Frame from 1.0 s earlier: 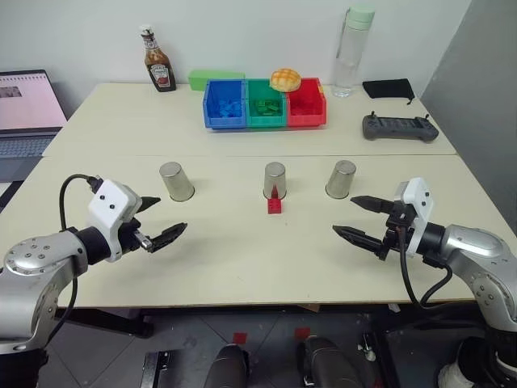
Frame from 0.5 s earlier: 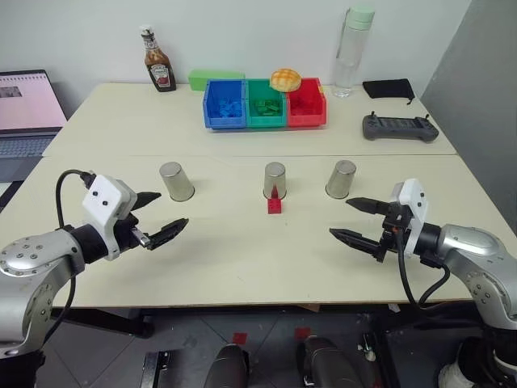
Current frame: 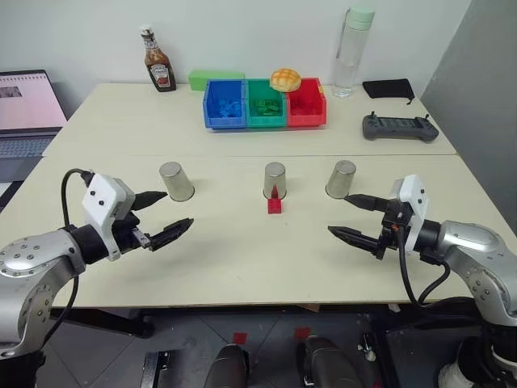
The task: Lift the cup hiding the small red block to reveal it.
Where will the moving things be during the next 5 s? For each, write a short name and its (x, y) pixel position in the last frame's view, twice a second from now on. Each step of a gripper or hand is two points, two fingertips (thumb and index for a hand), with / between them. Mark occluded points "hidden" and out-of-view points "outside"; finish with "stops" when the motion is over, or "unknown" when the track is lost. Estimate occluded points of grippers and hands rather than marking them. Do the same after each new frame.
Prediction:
metal cup: (275, 180) (275, 180) (275, 180) (276, 178) (281, 169) (334, 183) (334, 183) (334, 183) (334, 183) (334, 178) (368, 171)
metal cup: (341, 179) (341, 179) (341, 179) (335, 183) (305, 202) (261, 189) stops
small red block: (275, 206) (275, 206) (275, 206) (275, 206) hidden hidden hidden hidden hidden hidden (328, 188)
left gripper: (167, 193)/(194, 219) (169, 191)/(195, 218) (169, 192)/(195, 218) (171, 194)/(196, 221) (174, 192)/(199, 220) (176, 192)/(199, 219) (186, 189)/(208, 219) (205, 191)/(224, 223) (205, 193)/(225, 225) (219, 197)/(236, 230) (234, 194)/(250, 229)
right gripper: (343, 198)/(327, 227) (341, 198)/(326, 228) (341, 204)/(327, 234) (338, 209)/(325, 241) (338, 212)/(325, 244) (339, 208)/(324, 239) (343, 194)/(323, 219) (352, 173)/(326, 186) (344, 171)/(318, 180) (343, 164)/(319, 172) (376, 158)/(353, 167)
hand on the left: outside outside outside (286, 182)/(259, 177) (292, 171)/(264, 171) (347, 177)/(323, 174) outside outside outside outside outside
hand on the right: outside outside (469, 168)/(455, 162) (422, 157)/(400, 170) (321, 190)/(300, 210) (275, 184)/(246, 206) outside outside outside outside outside

